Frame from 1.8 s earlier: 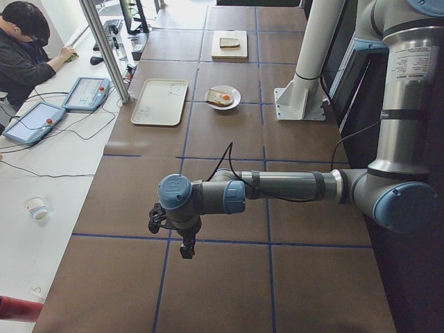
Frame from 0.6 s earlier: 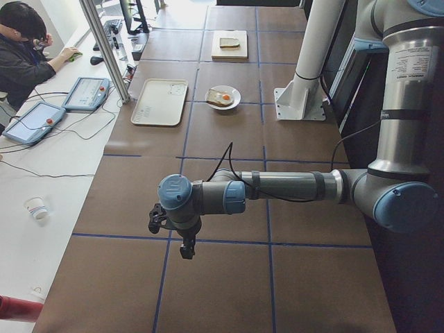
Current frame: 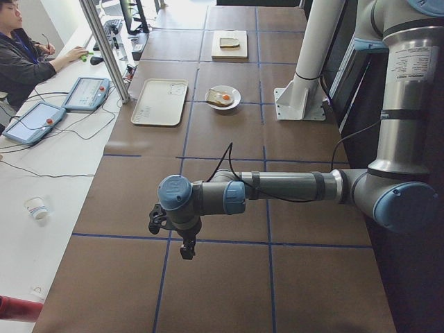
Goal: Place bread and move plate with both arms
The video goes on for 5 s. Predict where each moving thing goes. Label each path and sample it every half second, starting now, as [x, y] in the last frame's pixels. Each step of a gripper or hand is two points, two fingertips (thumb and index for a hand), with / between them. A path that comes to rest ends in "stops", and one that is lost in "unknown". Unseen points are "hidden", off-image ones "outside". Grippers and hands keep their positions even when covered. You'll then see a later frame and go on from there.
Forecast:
person's right hand: [81, 48]/[88, 51] [68, 53]/[74, 55] [56, 57]/[60, 59] [50, 60]/[53, 62] stops
person's left hand: [49, 47]/[51, 52] [46, 45]/[48, 50] [43, 43]/[46, 48] [41, 43]/[43, 48] [40, 45]/[42, 49] [41, 45]/[43, 49] [41, 46]/[43, 50] [42, 46]/[44, 50] [42, 46]/[44, 50] outside outside
robot's right gripper: [220, 5]/[220, 0] [218, 3]/outside [221, 8]/[222, 4] [224, 23]/[226, 19] [227, 37]/[228, 32] [228, 41]/[229, 36] [228, 41]/[230, 37] [228, 42]/[229, 37] [228, 42]/[230, 38] stops

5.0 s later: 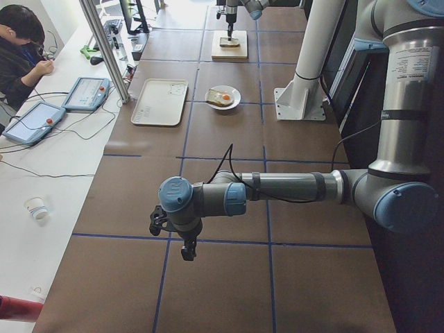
plain bread slice: [230, 42] [227, 37] [224, 33] [221, 29] [210, 34] [217, 63] [221, 82] [221, 89] [221, 94] stops
robot's right gripper: [230, 43]/[230, 41] [230, 42]/[230, 42] [229, 41]/[229, 40] [224, 27]/[224, 27] [209, 34]/[210, 34] [214, 62]/[214, 62] [224, 83]/[224, 83] [223, 89]/[223, 89] [223, 90]/[224, 90] [225, 93]/[225, 92] [223, 90]/[225, 88]

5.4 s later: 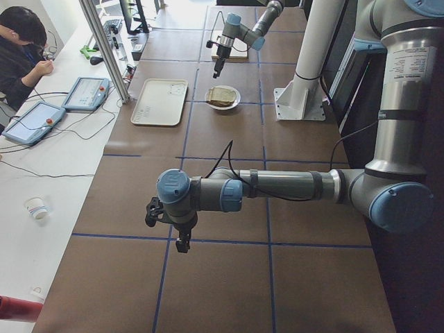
robot's left gripper: [189, 249]/[194, 223] [180, 216]/[184, 193] [182, 171]/[182, 150] [188, 144]/[185, 124] [198, 128]/[194, 109] [211, 117]/[206, 100] [222, 113]/[218, 99] [221, 113]/[218, 104] [226, 112]/[224, 105] stops
robot's right gripper: [215, 80]/[218, 79] [211, 66]/[213, 60] [208, 48]/[208, 39] [208, 32]/[206, 24] [213, 24]/[211, 17] [214, 19]/[214, 13] stops

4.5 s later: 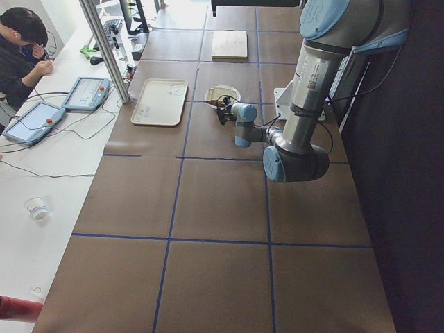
plain bread slice: [223, 95] [222, 94] [221, 92] [217, 88] [213, 85] [194, 84] [174, 84] [158, 88] [158, 92] stops
white round plate: [223, 98] [222, 97] [221, 95] [218, 91] [214, 87] [196, 87] [176, 87] [159, 92] [159, 96] stops
toast with fried egg: [220, 98] [220, 97] [218, 95] [215, 92] [211, 88] [193, 87] [172, 87] [156, 92] [157, 96] stops
person's right hand: [50, 61]/[53, 62] [50, 61]/[53, 62] [50, 61]/[53, 62] [50, 61]/[53, 62] [50, 61]/[53, 62] [50, 61]/[53, 62] [50, 61]/[53, 62] [50, 61]/[53, 62] [50, 61]/[53, 62] [48, 58]/[51, 59] [37, 43]/[40, 43]
person's left hand: [40, 50]/[42, 56] [40, 50]/[42, 56] [40, 50]/[43, 55] [41, 50]/[43, 55] [42, 49]/[44, 54] [43, 49]/[46, 53] [44, 48]/[49, 52] [44, 48]/[49, 52] [44, 50]/[48, 54] [43, 48]/[48, 52] [40, 33]/[42, 35]
robot's left gripper: [226, 111]/[224, 104] [226, 109]/[224, 103] [227, 107]/[225, 104] [226, 104]/[226, 103] [220, 97]/[220, 96] [203, 93]/[202, 92] [177, 95]/[177, 94] [167, 99]/[167, 98] [169, 102]/[168, 101] [171, 107]/[167, 100] [167, 122]/[157, 106]

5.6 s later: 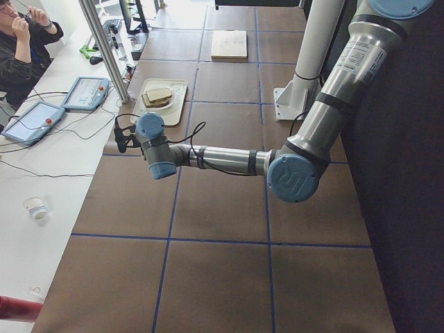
person's right hand: [16, 19]/[20, 17] [21, 23]/[26, 21] [26, 27]/[31, 25] [27, 29]/[31, 27] [22, 30]/[26, 27] [17, 30]/[21, 28] stops
person's left hand: [32, 12]/[29, 8] [41, 28]/[38, 27] [50, 43]/[47, 46] [54, 51]/[52, 55] stops
robot's left gripper: [146, 154]/[141, 134] [124, 180]/[124, 157] [115, 204]/[122, 182] [147, 218]/[155, 197] [179, 233]/[186, 210] [188, 251]/[195, 225] [196, 253]/[202, 227] stops
robot's right gripper: [218, 12]/[217, 6] [217, 12]/[217, 6] [218, 12]/[217, 6] [218, 11]/[218, 6] [217, 10]/[218, 4] [218, 8]/[219, 3] [221, 7]/[221, 2] [222, 6]/[223, 1] [227, 5]/[227, 1] stops

